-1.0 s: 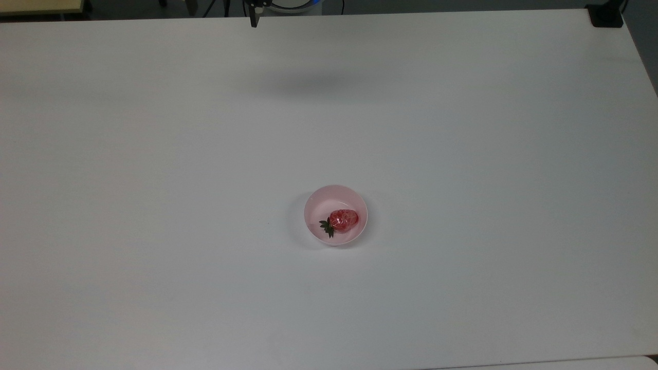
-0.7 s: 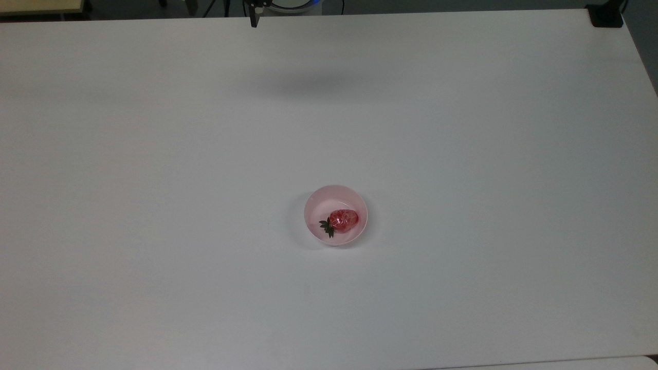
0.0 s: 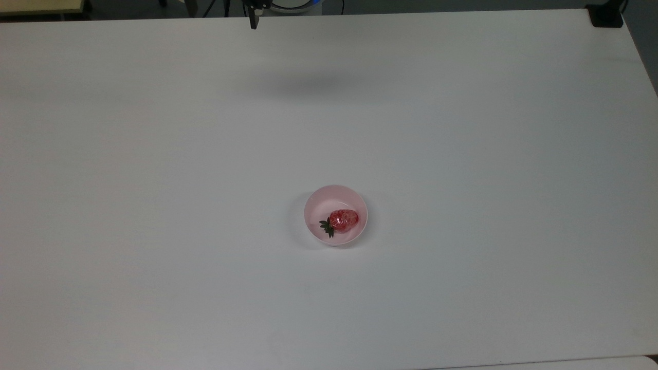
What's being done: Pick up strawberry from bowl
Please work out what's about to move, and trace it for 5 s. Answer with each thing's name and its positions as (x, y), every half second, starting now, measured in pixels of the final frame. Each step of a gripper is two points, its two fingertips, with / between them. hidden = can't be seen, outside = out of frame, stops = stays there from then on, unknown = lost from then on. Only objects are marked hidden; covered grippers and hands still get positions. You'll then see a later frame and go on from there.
red strawberry with green leaves: (340, 221) (340, 221) (340, 221) (340, 221) (340, 221) (339, 221) (334, 221) (330, 217) (328, 214) (327, 219) (294, 181)
black two-finger gripper: (192, 16)/(254, 28) (202, 66)/(261, 82) (264, 149)/(312, 172) (296, 183)/(338, 207) (313, 200)/(345, 220) (317, 203)/(347, 221) (320, 209)/(340, 221) (317, 208)/(342, 223) (312, 207)/(346, 226) (318, 213)/(339, 225) (286, 175)/(306, 186)

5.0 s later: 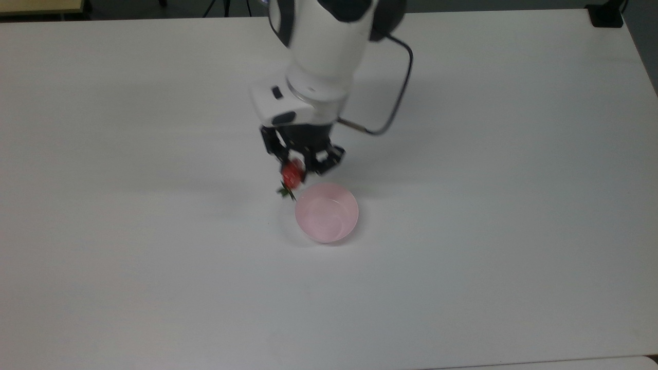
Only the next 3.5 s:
red strawberry with green leaves: (291, 177) (163, 94) (118, 82) (132, 101) (144, 117) (151, 118) stops
black two-finger gripper: (283, 171)/(302, 182) (153, 86)/(176, 95) (108, 77)/(130, 83) (123, 96)/(145, 101) (113, 103)/(152, 106) (109, 89)/(159, 94) (135, 53)/(192, 61) (168, 23)/(228, 31)

